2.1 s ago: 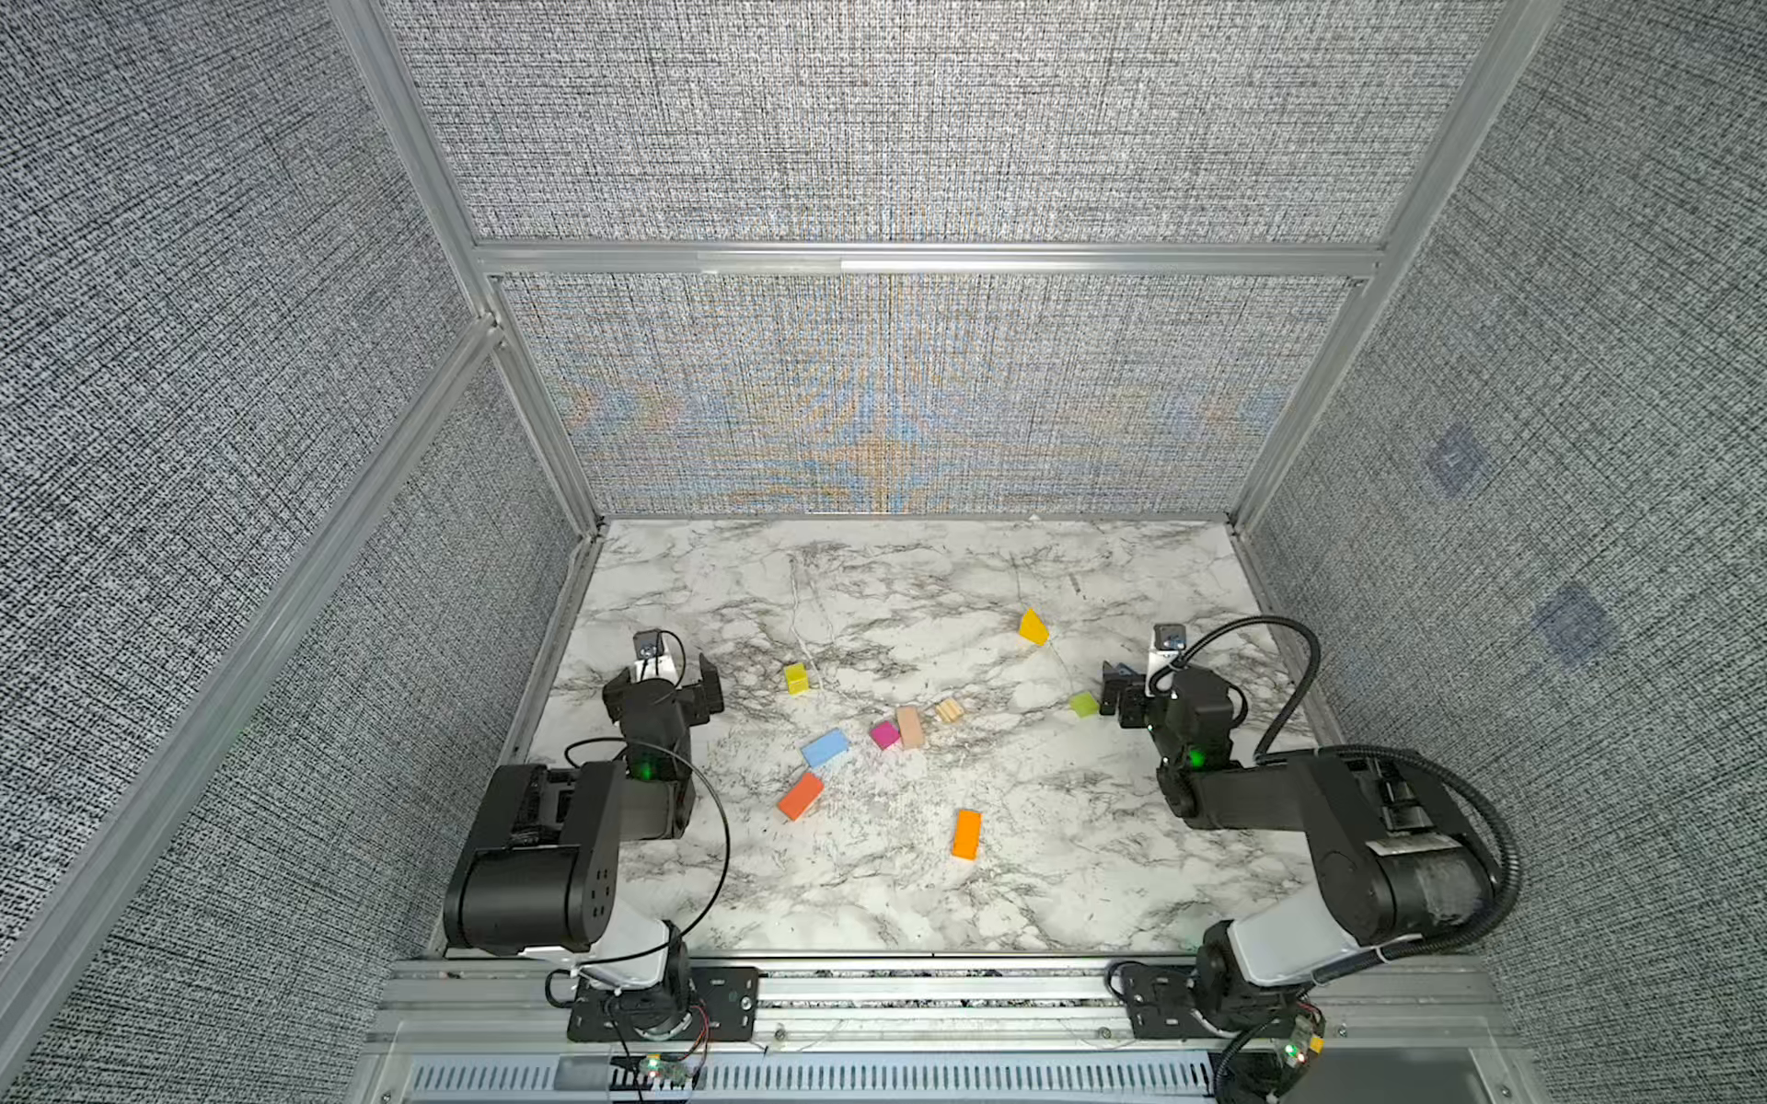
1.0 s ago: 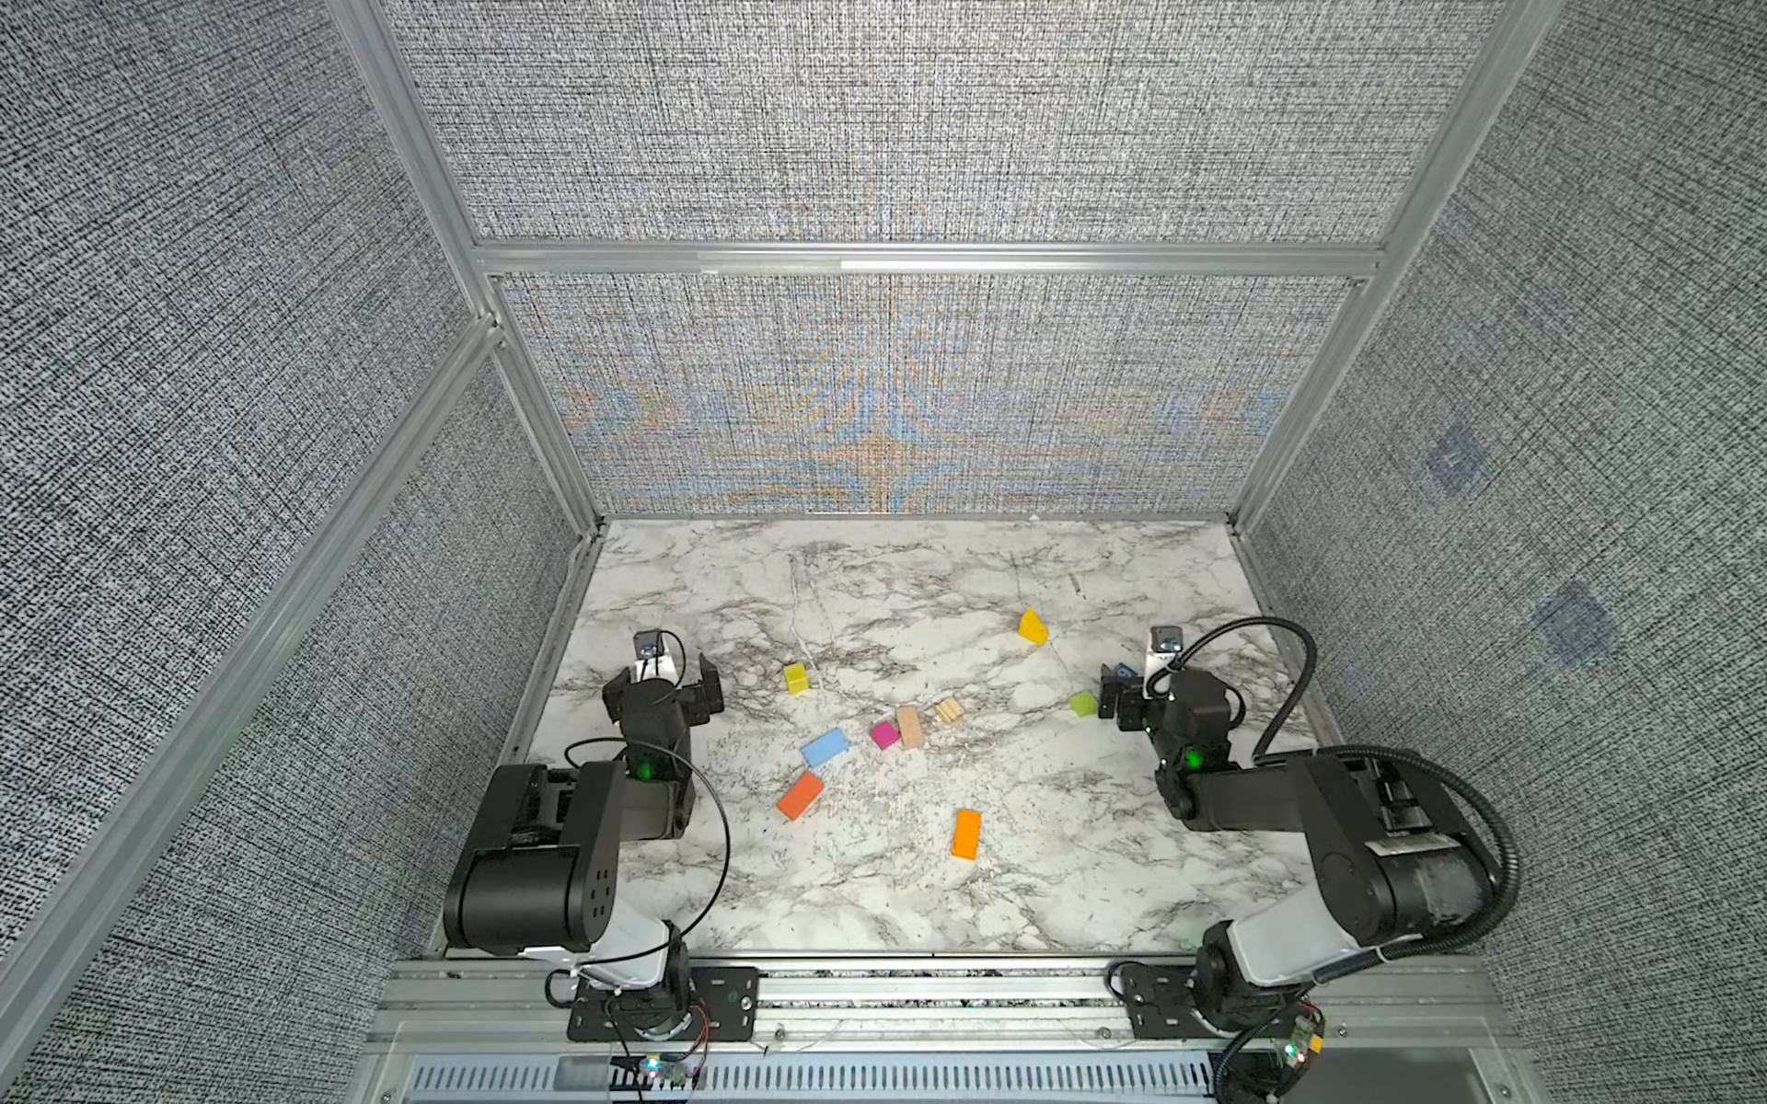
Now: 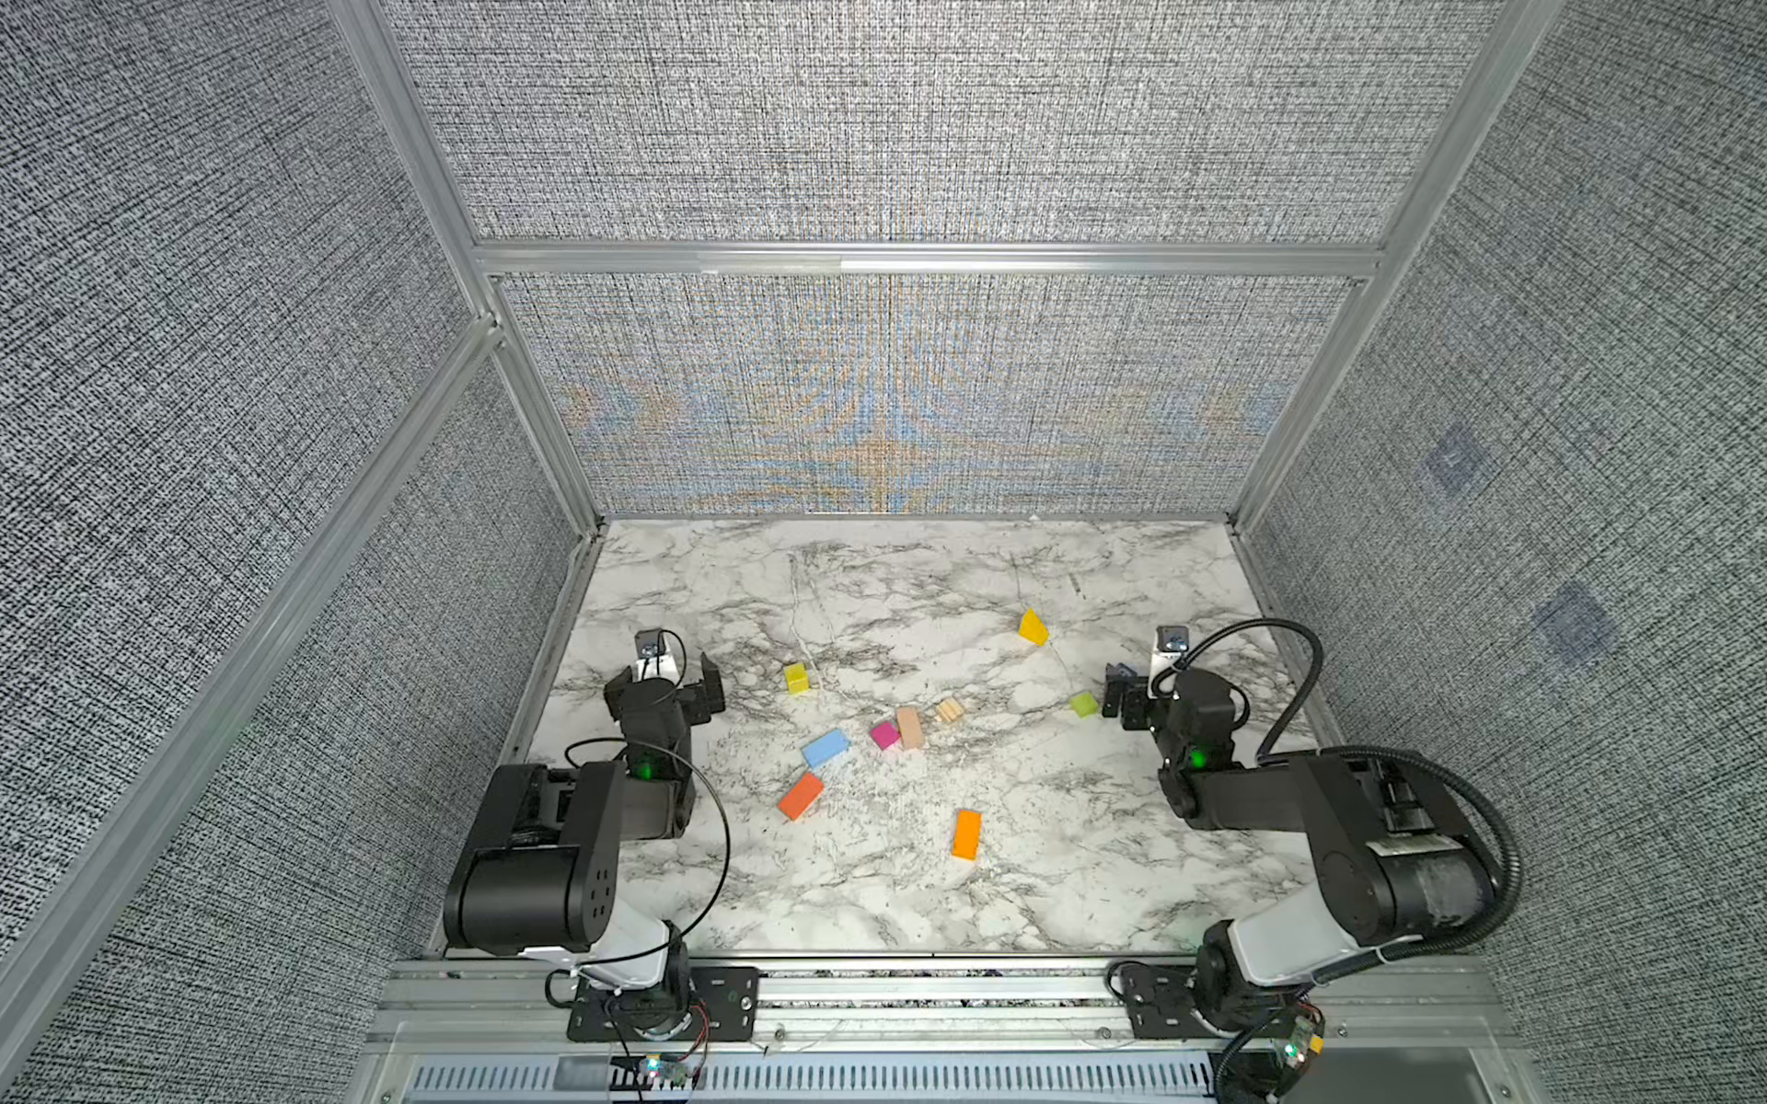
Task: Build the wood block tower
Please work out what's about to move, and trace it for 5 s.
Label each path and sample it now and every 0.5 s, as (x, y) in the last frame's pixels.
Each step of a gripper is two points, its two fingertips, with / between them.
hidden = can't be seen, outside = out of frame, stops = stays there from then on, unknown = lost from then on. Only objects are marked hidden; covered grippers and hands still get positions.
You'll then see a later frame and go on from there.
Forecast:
natural wood rectangular block: (911, 726) (911, 726) (911, 726) (911, 726) (911, 726) (911, 726) (912, 726) (913, 712) (909, 678) stops
robot's left gripper: (633, 670)/(702, 658) (610, 607)/(689, 595) (647, 602)/(725, 584) (704, 669)/(777, 656) (716, 666)/(784, 644) (697, 697)/(764, 669) (695, 708)/(763, 679) stops
robot's right gripper: (1111, 667)/(1178, 667) (1136, 631)/(1208, 642) (1058, 652)/(1111, 645) (1002, 698)/(1033, 689) (921, 716)/(956, 703) (897, 726)/(930, 711) (899, 728)/(927, 716) (908, 722)/(924, 715) (897, 673)/(913, 666) (897, 675)/(921, 663) (896, 668)/(931, 646)

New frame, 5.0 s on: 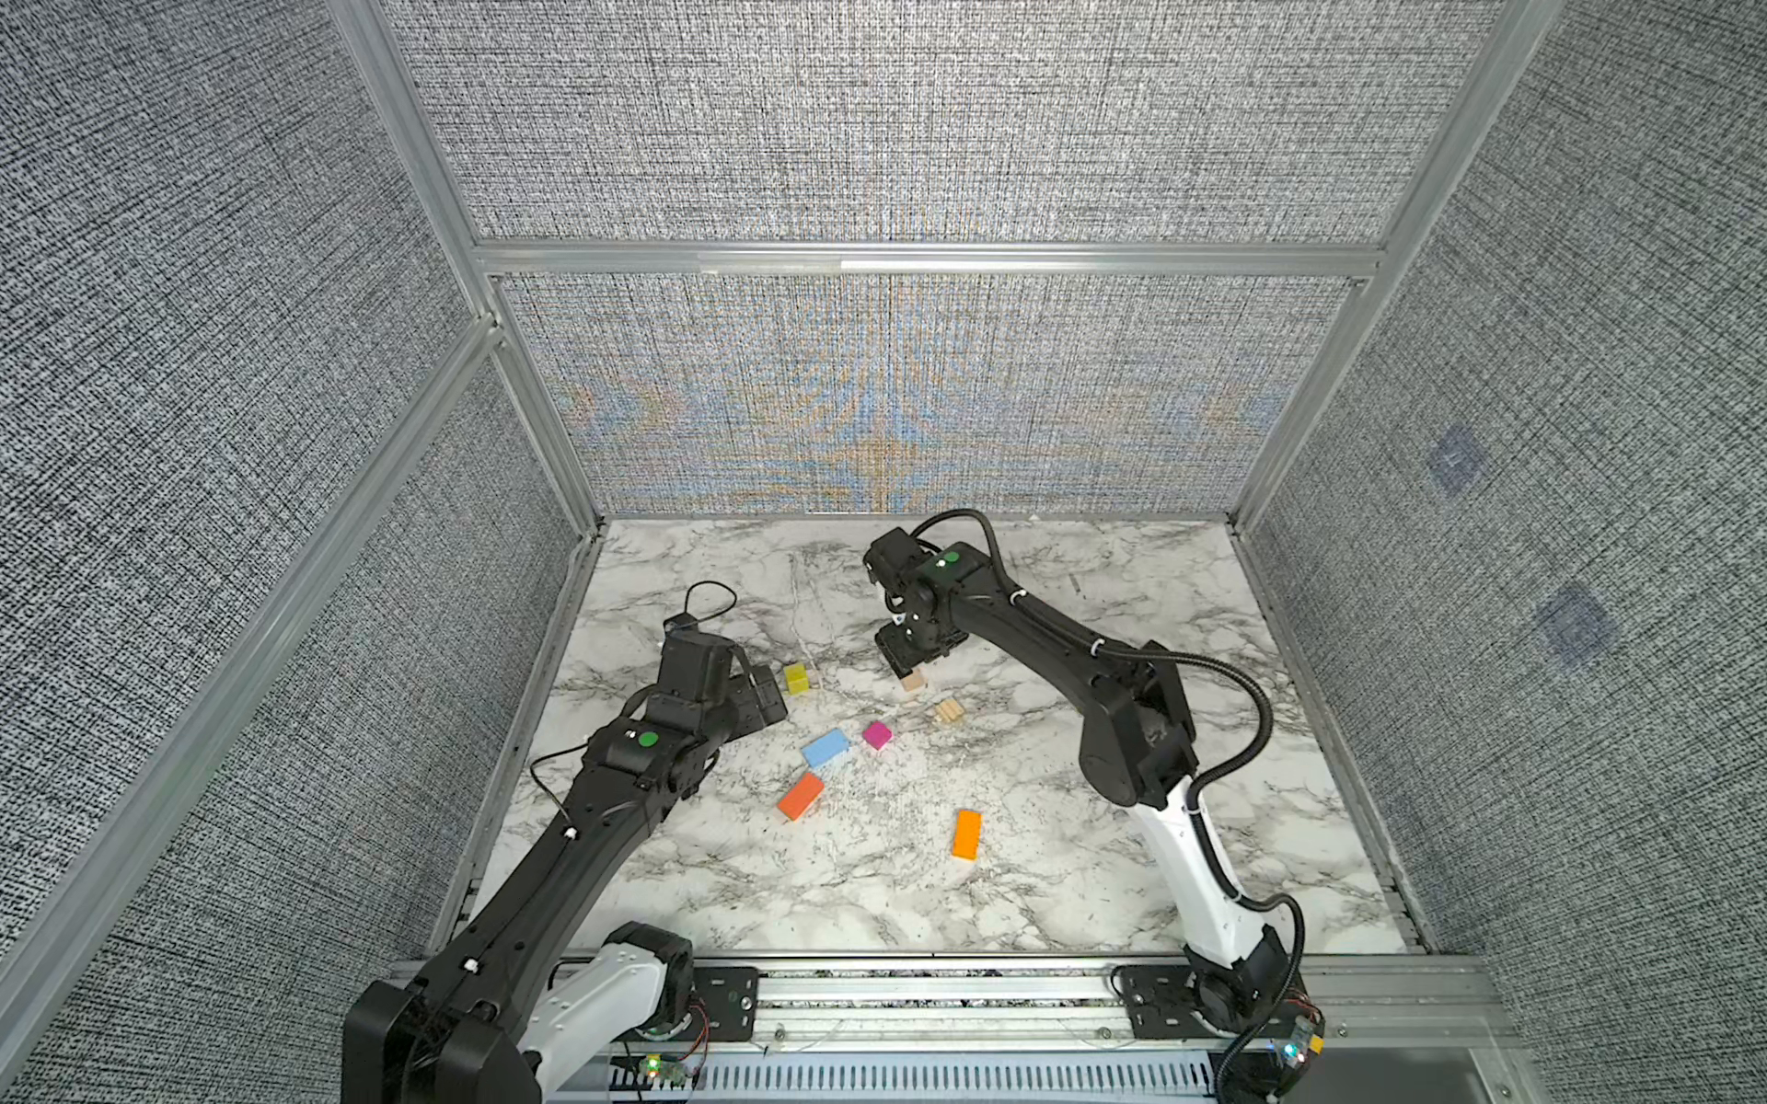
magenta cube: (875, 734) (875, 734) hidden hidden hidden (910, 727) (958, 727) (1012, 723) stops
robot's left gripper: (703, 710)/(772, 684) (711, 733)/(779, 707) (712, 741)/(779, 715) (713, 741)/(781, 714) (716, 737)/(782, 711) (724, 733)/(791, 708) (740, 734)/(805, 710) (764, 719)/(829, 699) stops
robot's right gripper: (896, 666)/(933, 644) (886, 724)/(913, 698) (868, 747)/(898, 718) (863, 742)/(887, 719) (869, 736)/(883, 724) (895, 724)/(911, 715) (953, 711)/(970, 706) (1006, 719)/(1024, 716) (1003, 720)/(1034, 715) (1006, 704)/(1045, 698) (969, 695)/(1001, 683)

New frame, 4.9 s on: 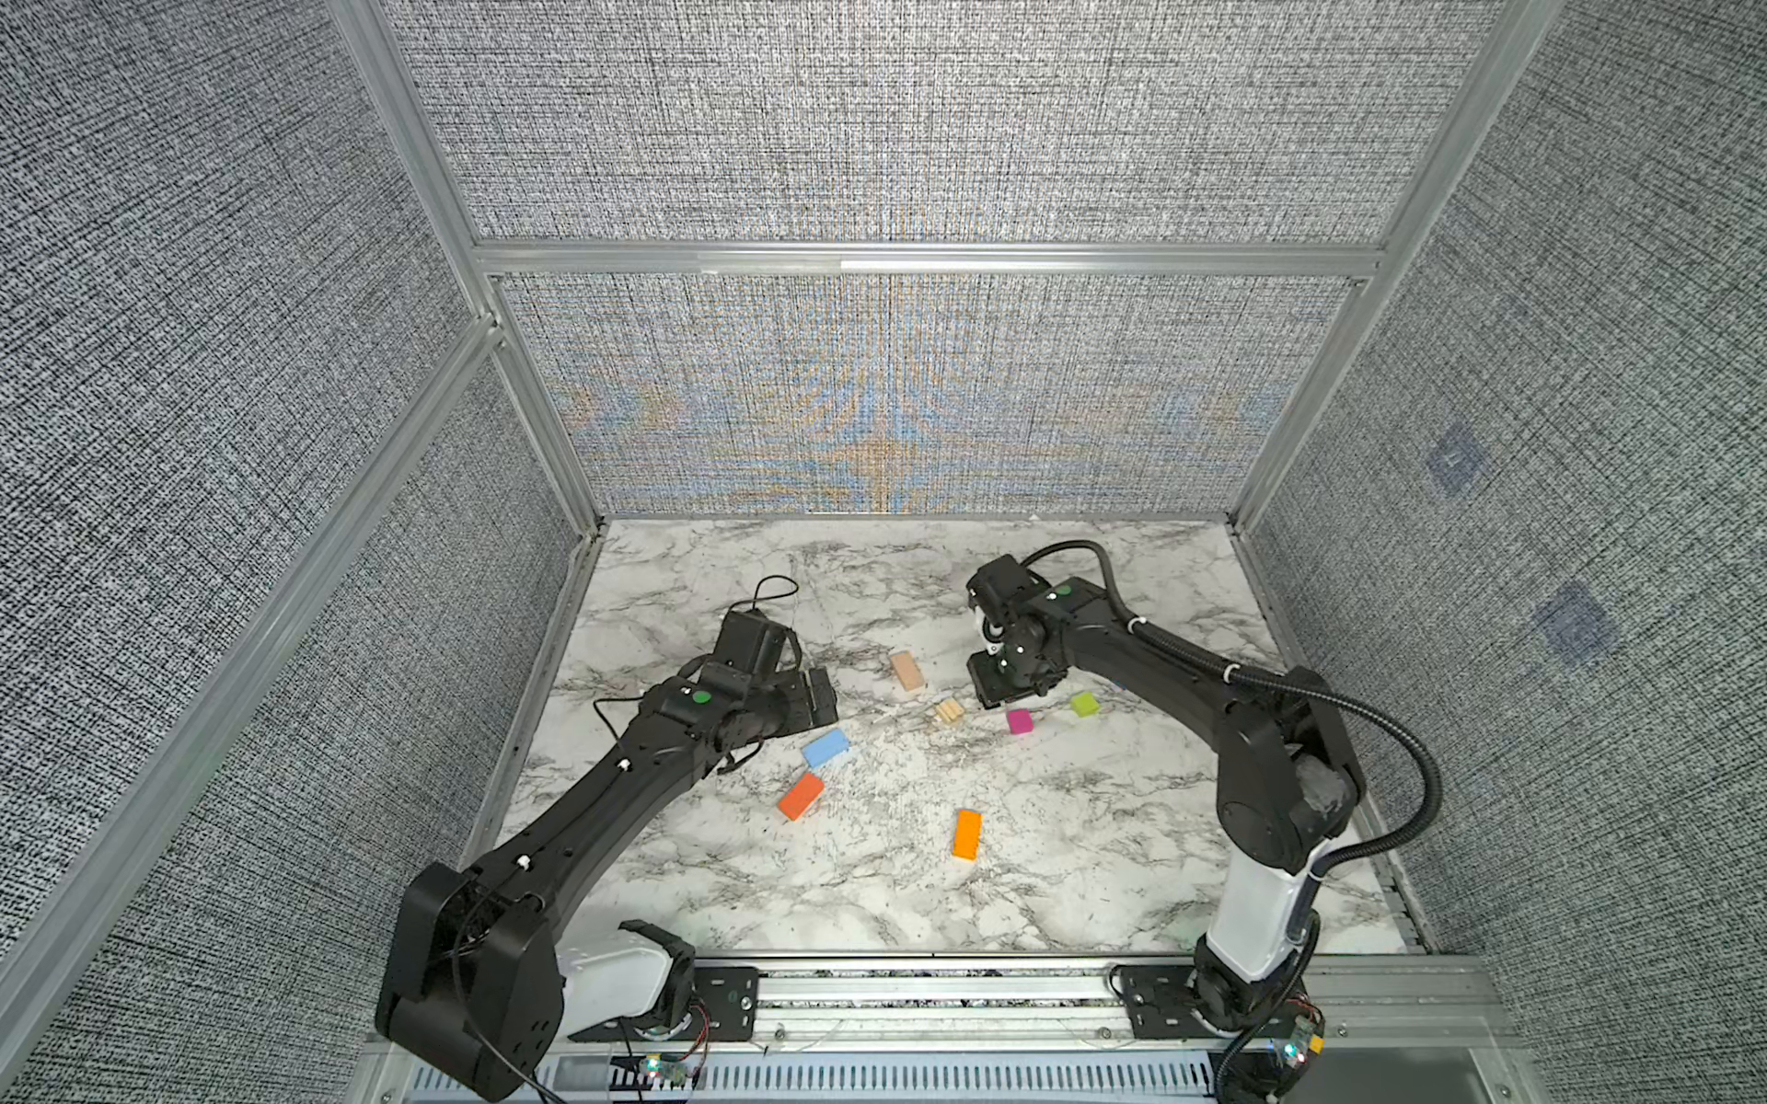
small printed wooden cube: (947, 712) (947, 712) (947, 712) (956, 715) (975, 721) (991, 725) stops
robot's left gripper: (766, 716)/(833, 698) (766, 739)/(832, 722) (777, 735)/(842, 720) (778, 732)/(843, 717) (775, 731)/(840, 716) (784, 732)/(847, 717) (786, 733)/(850, 719) (817, 716)/(850, 709) (889, 717)/(892, 717) (937, 726)/(940, 726) (962, 729)/(964, 729)
robot's right gripper: (981, 696)/(1015, 685) (937, 703)/(966, 690) (932, 711)/(959, 696) (941, 712)/(958, 704) (965, 718)/(983, 712) (984, 725)/(1002, 721) (976, 723)/(1010, 716) (990, 701)/(1009, 698) (1050, 708)/(1052, 708) stops

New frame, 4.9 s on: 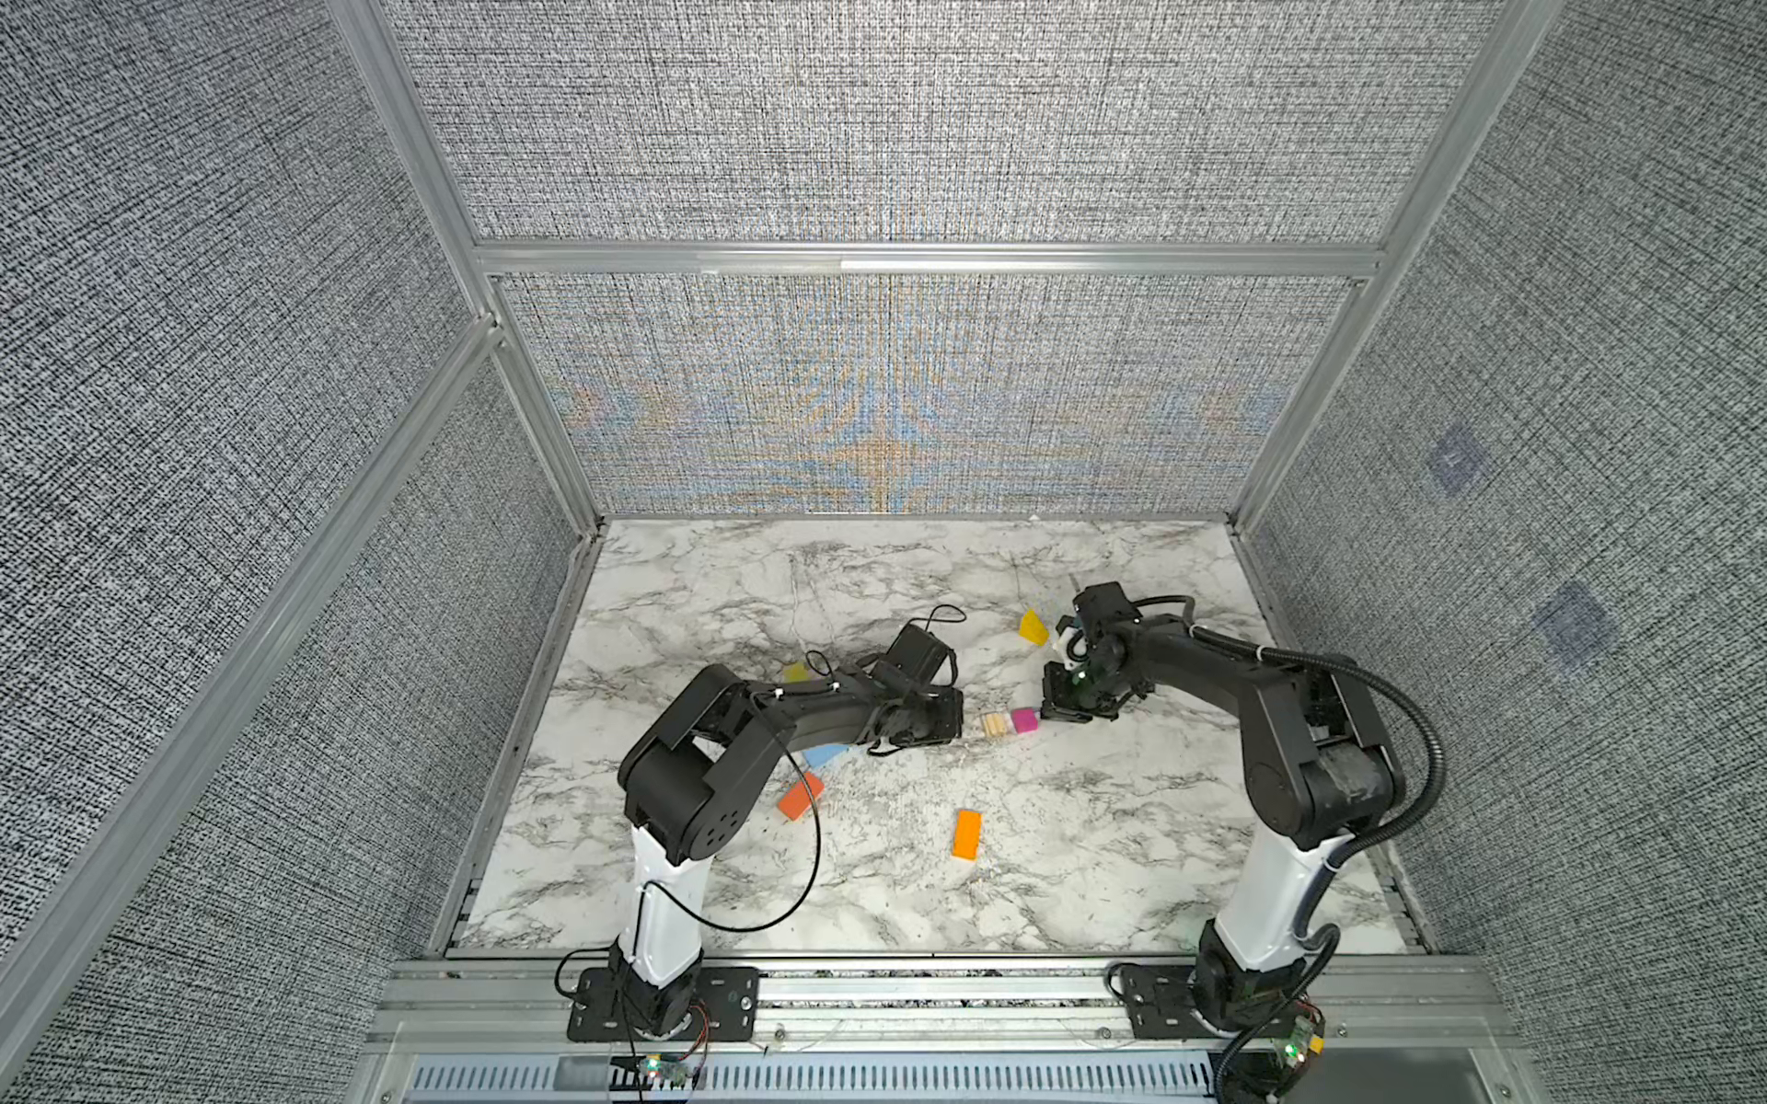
orange rectangular block: (966, 834) (966, 834) (966, 834) (966, 834) (966, 834) (966, 834) (966, 834) (966, 834) (967, 834) (971, 834) (962, 791)
robot's left gripper: (958, 729)/(959, 729) (974, 730)/(976, 730) (983, 731)/(985, 730) (984, 729)/(986, 729) (960, 703)/(983, 702) (900, 702)/(956, 703) (830, 758)/(897, 754) (787, 788)/(854, 778) (777, 789)/(843, 781) (785, 789)/(851, 784) (790, 764)/(856, 766)
robot's right gripper: (1043, 715)/(1043, 716) (1038, 716)/(1039, 717) (1029, 720)/(1030, 720) (1028, 720)/(1029, 720) (1028, 699)/(1052, 702) (1018, 710)/(1062, 708) (985, 764)/(1035, 755) (956, 808)/(1006, 797) (948, 824)/(985, 817) (955, 821)/(972, 818) (948, 772)/(965, 770)

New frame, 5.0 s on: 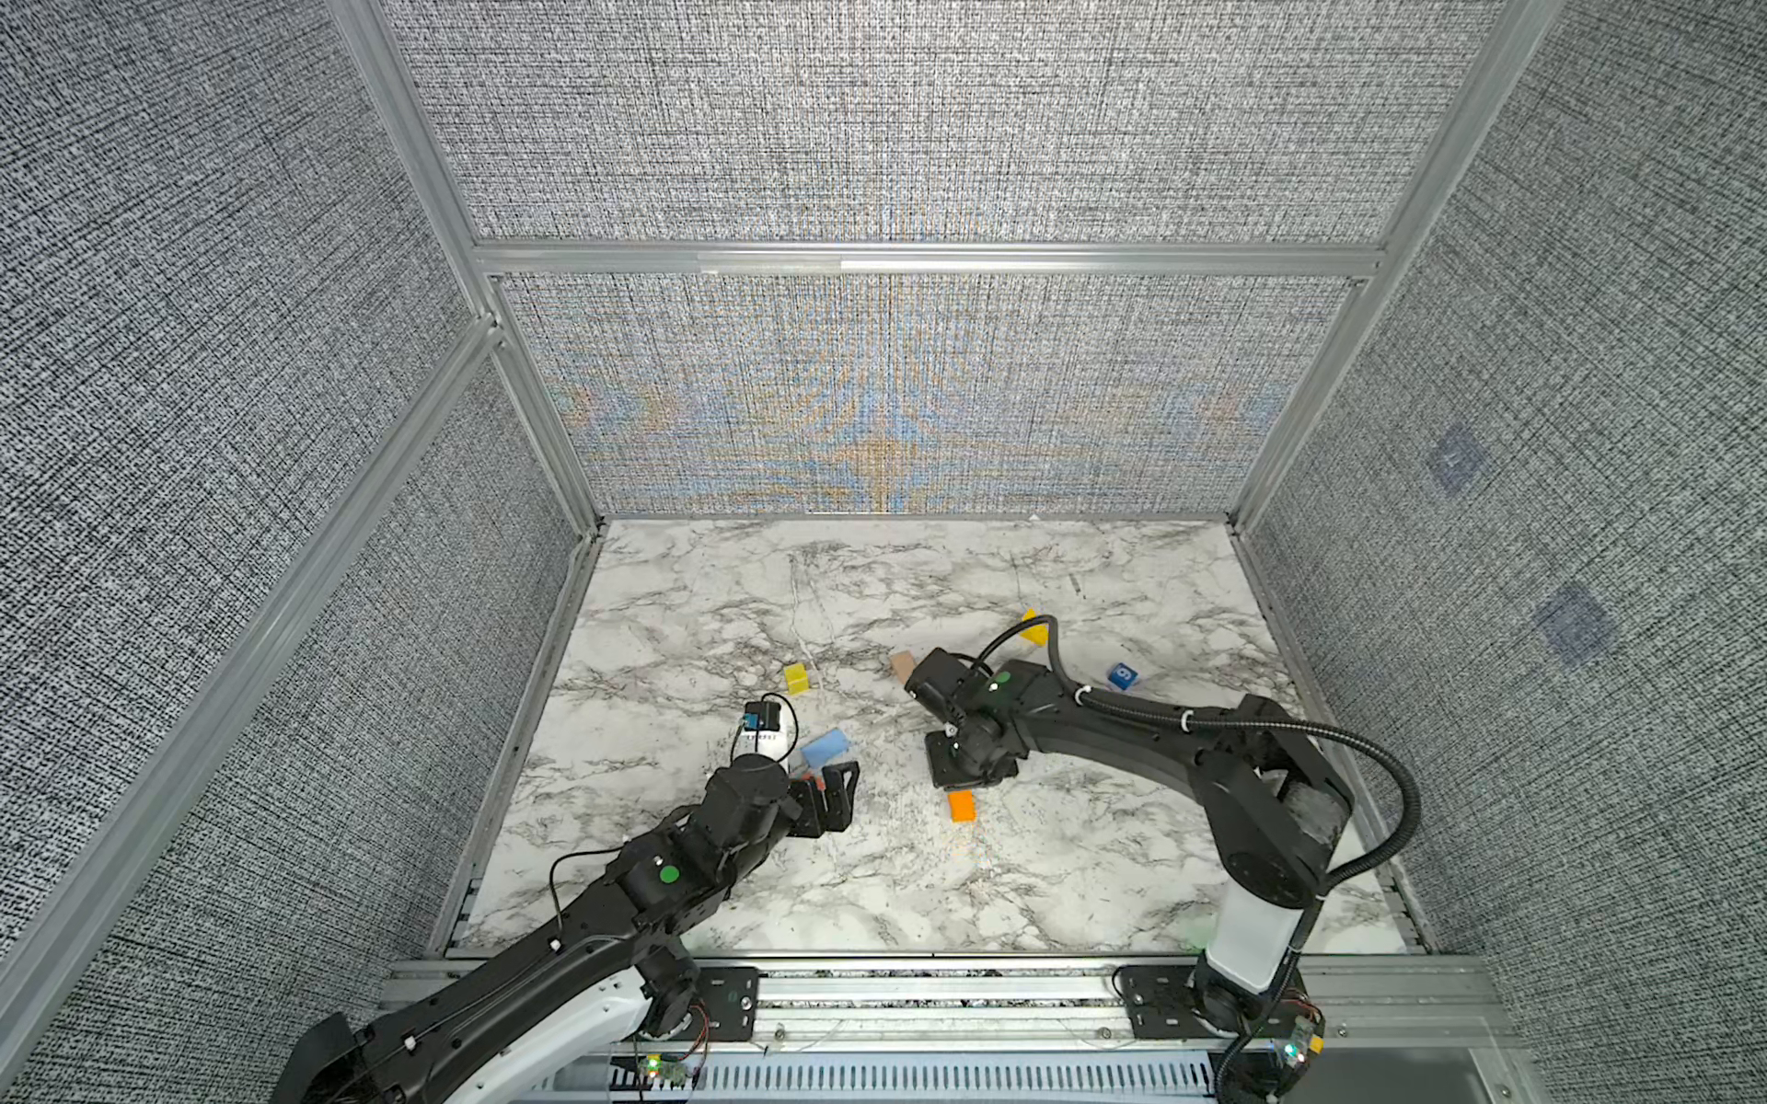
orange rectangular block: (961, 798) (974, 704) (972, 675) (968, 676) (965, 679) (963, 680) (961, 676) (959, 673) (967, 680) (988, 696) (993, 702)
robot's left gripper: (790, 766)/(856, 768) (842, 703)/(892, 707) (924, 680)/(957, 682) (941, 682)/(962, 681) (954, 680)/(971, 679) (956, 678)/(967, 676) (958, 677)/(965, 676) (953, 672)/(961, 671) (953, 676)/(963, 674) (976, 695)/(986, 694) (981, 705)/(990, 705)
robot's right gripper: (947, 778)/(965, 776) (964, 675)/(981, 677) (962, 651)/(977, 654) (950, 657)/(963, 659) (950, 662)/(963, 664) (949, 660)/(962, 662) (943, 656)/(969, 661) (965, 650)/(995, 659) (1026, 674)/(1060, 688) (1061, 672)/(1096, 690) (1078, 672)/(1113, 694)

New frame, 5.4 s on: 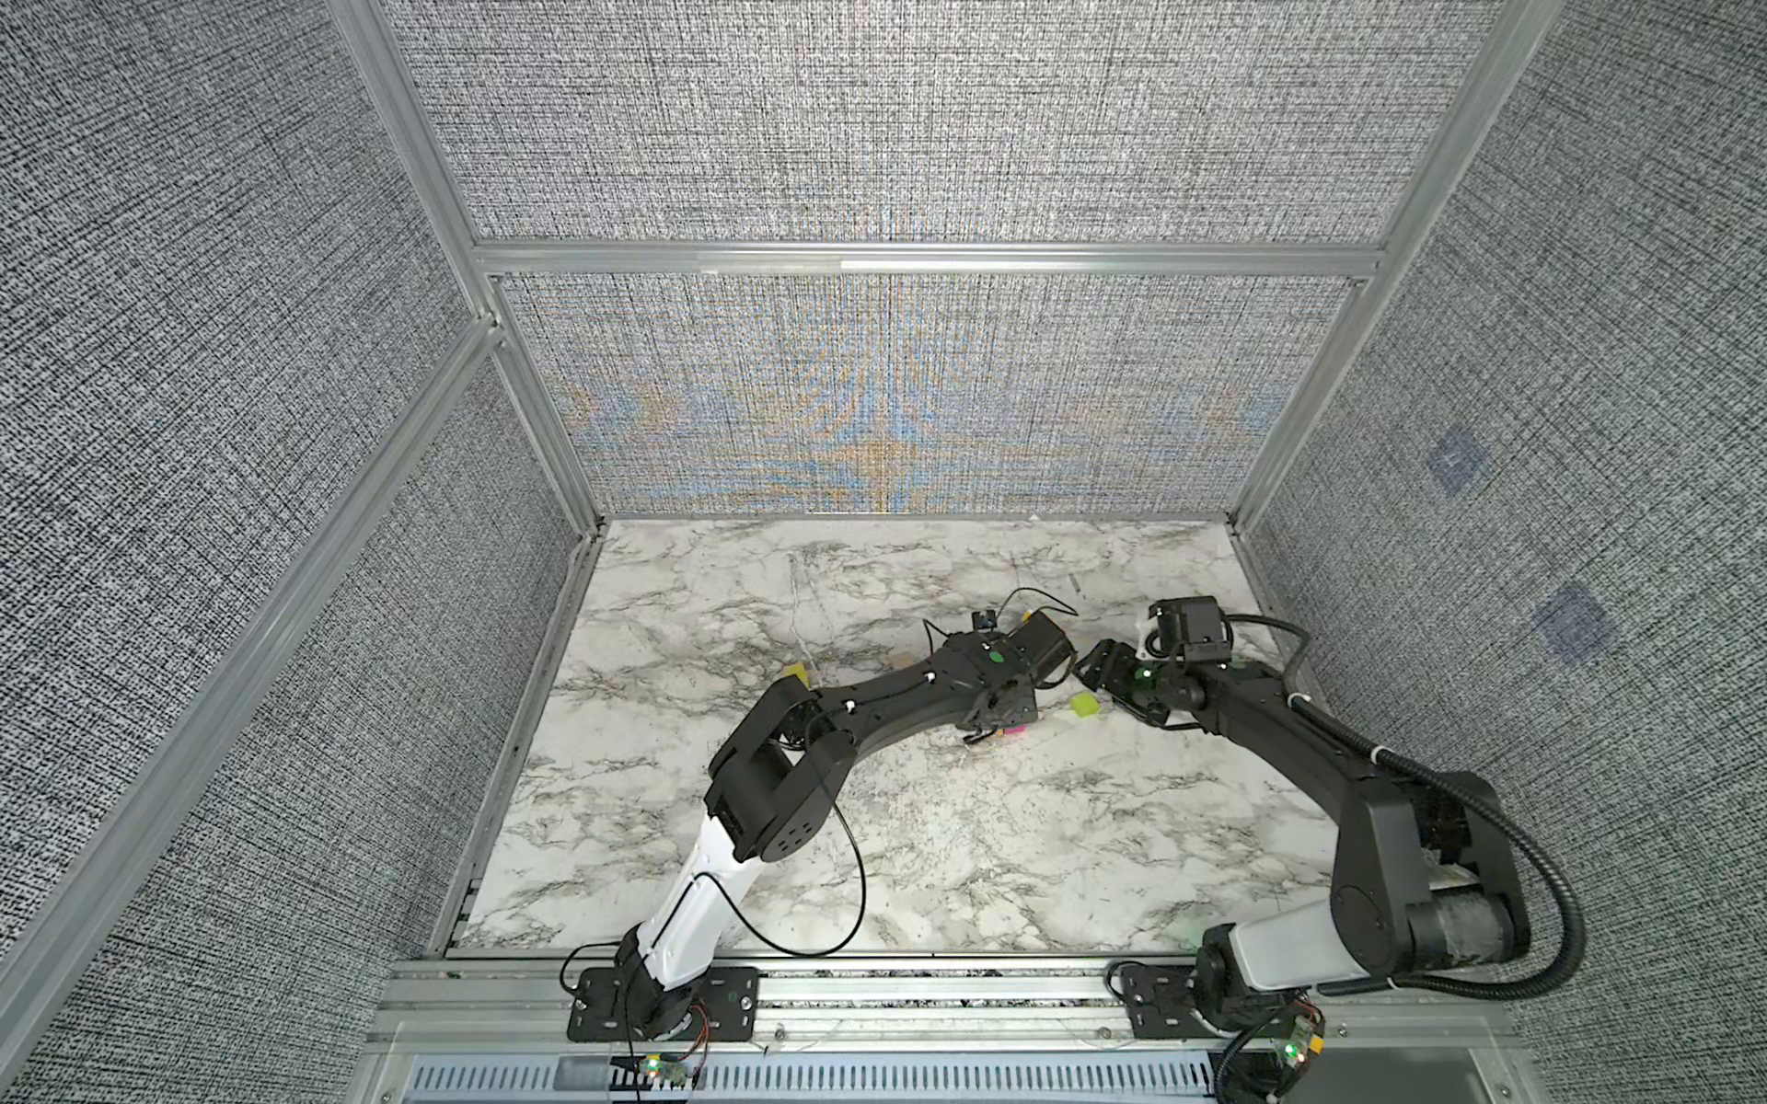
robot's left gripper: (990, 707)/(1000, 706) (989, 713)/(999, 712) (986, 716)/(996, 715) (985, 716)/(995, 715) (976, 717)/(1008, 714) (937, 679)/(1003, 675) (806, 723)/(878, 707) (792, 751)/(852, 729) (795, 745)/(849, 722) (797, 753)/(844, 735) (806, 755)/(842, 740)

